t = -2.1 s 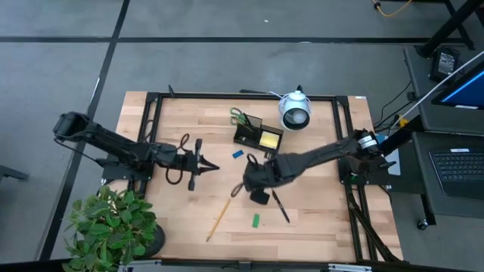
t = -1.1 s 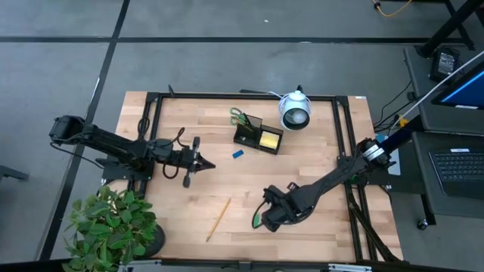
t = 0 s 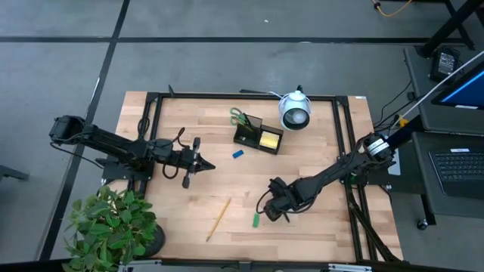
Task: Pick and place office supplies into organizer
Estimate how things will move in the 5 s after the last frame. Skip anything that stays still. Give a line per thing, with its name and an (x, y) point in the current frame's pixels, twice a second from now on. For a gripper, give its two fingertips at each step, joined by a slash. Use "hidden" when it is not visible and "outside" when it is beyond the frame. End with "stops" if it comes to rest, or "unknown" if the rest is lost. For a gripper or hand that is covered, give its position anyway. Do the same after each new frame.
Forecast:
black pen: (281, 206) (283, 204) (286, 202) (288, 200) (284, 194) (278, 188) (262, 172) (261, 166) (261, 156) (263, 144) (259, 135)
robot's right gripper: (276, 204)/(280, 200) (278, 203)/(282, 199) (285, 197)/(286, 195) (282, 196)/(283, 195) (275, 195)/(276, 193) (269, 185)/(270, 184) (264, 176)/(265, 174) (258, 166)/(259, 164) (260, 155)/(261, 154) (258, 141)/(258, 140) (253, 120)/(254, 119)

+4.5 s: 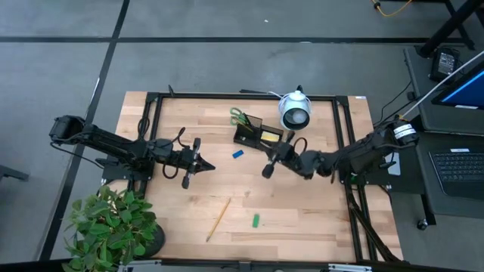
black pen: (263, 144) (259, 135) (255, 126) (253, 121) (251, 121) (248, 123) stops
robot's left gripper: (215, 168)/(215, 168) (215, 168)/(215, 168) (215, 168)/(215, 168) (215, 168)/(215, 168) (215, 168)/(215, 169) (215, 169)/(215, 169) (215, 168)/(215, 169) (215, 171)/(215, 171) (215, 171)/(215, 171) (214, 175)/(214, 175) (212, 179)/(212, 179)
robot's right gripper: (258, 141)/(258, 140) (253, 120)/(254, 119) (252, 116)/(252, 115) (252, 116)/(252, 115) (251, 117)/(253, 114) (250, 117)/(253, 115) (241, 126)/(243, 123) (233, 159)/(233, 154) (246, 185)/(247, 179) (259, 212)/(262, 205) (260, 239)/(262, 237)

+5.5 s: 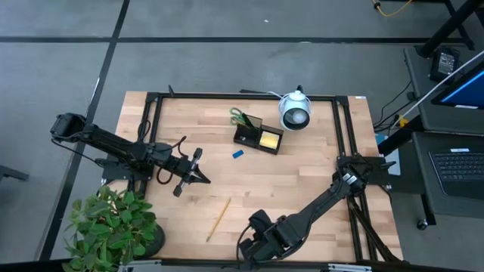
robot's right gripper: (260, 238)/(260, 238) (257, 230)/(261, 228) (256, 227)/(266, 224) (250, 222)/(260, 220) (254, 221)/(263, 220) (256, 221)/(264, 220) (260, 220)/(263, 219) (259, 220)/(263, 218) (259, 219)/(263, 217) (258, 219)/(262, 217) (252, 214)/(256, 212)

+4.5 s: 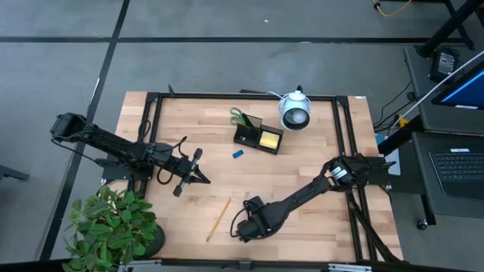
robot's right gripper: (258, 219)/(262, 217) (252, 214)/(256, 212) (242, 196)/(246, 193) (239, 175)/(242, 171) (239, 158)/(242, 154) (241, 143)/(244, 139) (244, 137)/(246, 133) stops

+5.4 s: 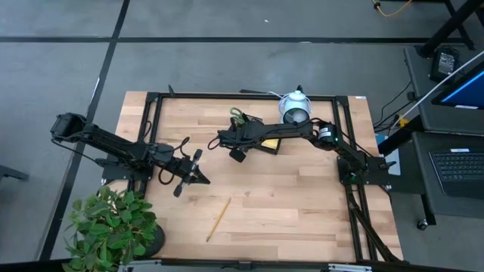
robot's left gripper: (210, 183)/(210, 183) (210, 183)/(210, 183) (210, 183)/(210, 184) (210, 183)/(210, 184) (210, 183)/(210, 184) (210, 183)/(210, 184) (208, 193)/(208, 195) (224, 203)/(224, 204) (223, 208)/(224, 211) (222, 202)/(225, 207) (227, 207)/(229, 211)
robot's right gripper: (245, 142)/(248, 136) (241, 143)/(244, 139) (243, 158)/(243, 157) (244, 172)/(244, 172) (247, 176)/(247, 176) (251, 175)/(251, 175) (255, 183)/(255, 181) (260, 181)/(260, 180) (263, 181)/(264, 179) stops

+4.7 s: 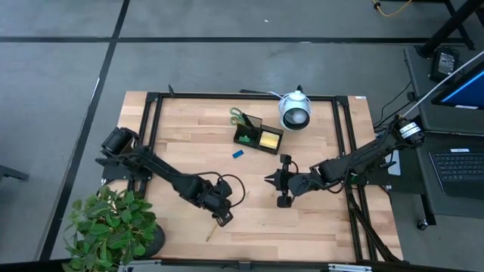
yellow pencil: (219, 220) (219, 220) (219, 220) (218, 220) (218, 219) hidden hidden hidden hidden (226, 178) (217, 174)
robot's left gripper: (223, 204)/(226, 208) (227, 208)/(229, 213) (225, 204)/(228, 208) (222, 206)/(225, 211) (222, 207)/(223, 209) (224, 205)/(224, 206) (226, 198)/(226, 198) (229, 181)/(229, 182) (238, 175)/(238, 175) (241, 178)/(241, 178) (234, 170)/(234, 171)

